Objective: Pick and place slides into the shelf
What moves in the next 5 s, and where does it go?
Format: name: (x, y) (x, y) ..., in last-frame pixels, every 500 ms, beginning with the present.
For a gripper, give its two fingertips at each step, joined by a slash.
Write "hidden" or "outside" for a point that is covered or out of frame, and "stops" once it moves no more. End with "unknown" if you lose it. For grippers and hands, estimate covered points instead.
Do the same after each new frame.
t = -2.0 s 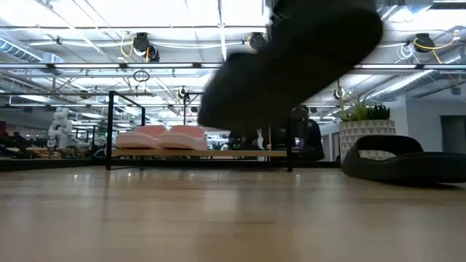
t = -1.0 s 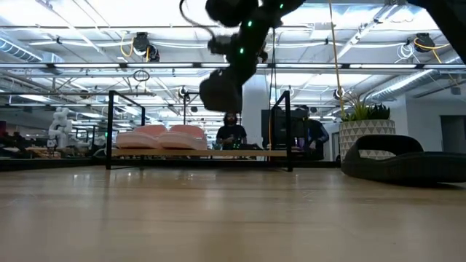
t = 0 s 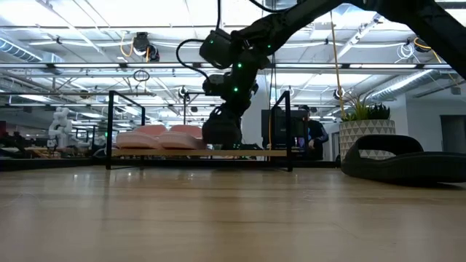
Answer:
black slide sandal: (221, 131) (221, 129) (222, 133) (223, 136) (222, 136) (221, 136) (219, 136) (216, 136) (213, 138) stops
pink slide sandal: (183, 138) (183, 138) (183, 138) (183, 138) (183, 138) (180, 138) (176, 138) (172, 138) stops
robot's right gripper: (230, 121)/(230, 121) (229, 121)/(229, 121) (230, 123)/(230, 123) (230, 128)/(230, 128) (232, 128)/(232, 128) (227, 127)/(227, 127) (224, 128)/(224, 128) (219, 131)/(221, 129) (218, 133)/(224, 128) (216, 134)/(223, 128) (215, 138)/(224, 130)

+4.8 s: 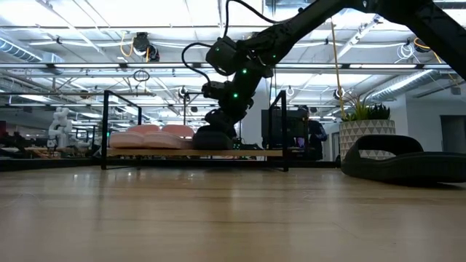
robot's right gripper: (215, 137)/(223, 130) (215, 138)/(223, 128) (217, 135)/(224, 125) (216, 134)/(223, 123) (212, 132)/(219, 121) (213, 92)/(221, 84) (319, 17)/(309, 28) (424, 100)/(395, 98) (409, 136)/(385, 128) (394, 149)/(375, 139) (371, 147)/(359, 134)

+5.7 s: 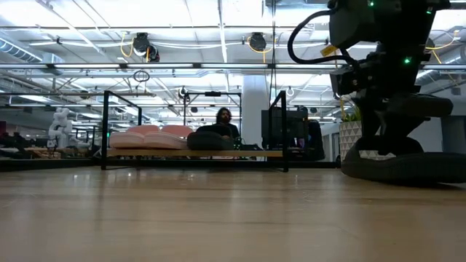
black slide sandal: (406, 162) (406, 162) (405, 158) (404, 153) (383, 122) (335, 52) (268, 27) (244, 60) (249, 84) (251, 101) (252, 114)
robot's right gripper: (382, 149)/(367, 137) (385, 157)/(371, 143) (375, 161)/(365, 146) (368, 156)/(364, 146) (374, 152)/(374, 152) (326, 85)/(326, 85) (250, 23)/(250, 23) (242, 70)/(242, 70) (244, 85)/(244, 85) (245, 101)/(245, 101) (247, 115)/(247, 115)

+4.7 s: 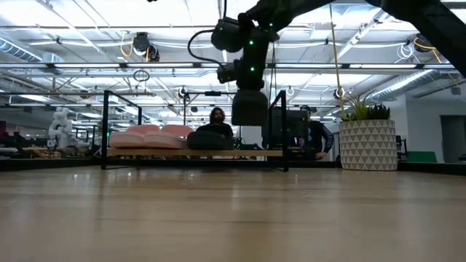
black slide sandal: (250, 108) (254, 117) (257, 126) (254, 130) (255, 135) stops
robot's right gripper: (246, 109)/(246, 109) (248, 118)/(248, 118) (254, 128)/(254, 128) (250, 129)/(250, 129) (250, 136)/(250, 136) (249, 136)/(249, 136) (248, 138)/(248, 138) (248, 141)/(248, 138) (248, 143)/(248, 136) (247, 138)/(247, 130) (244, 134)/(244, 124)

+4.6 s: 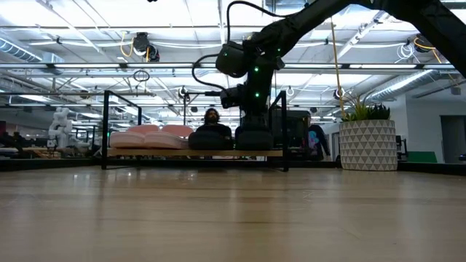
robot's left gripper: outside outside (133, 2)/outside outside outside outside (116, 10)/outside (121, 24)/(112, 5) (123, 38)/(115, 22) (96, 28)/(84, 12) (98, 57)/(83, 43)
robot's right gripper: (247, 137)/(247, 128) (245, 133)/(243, 122) (239, 76)/(239, 66) outside (360, 15)/(363, 28) (349, 31)/(348, 45) (349, 36)/(348, 49) (343, 63)/(343, 76) (343, 66)/(343, 78) (354, 54)/(353, 68) (357, 58)/(352, 73)

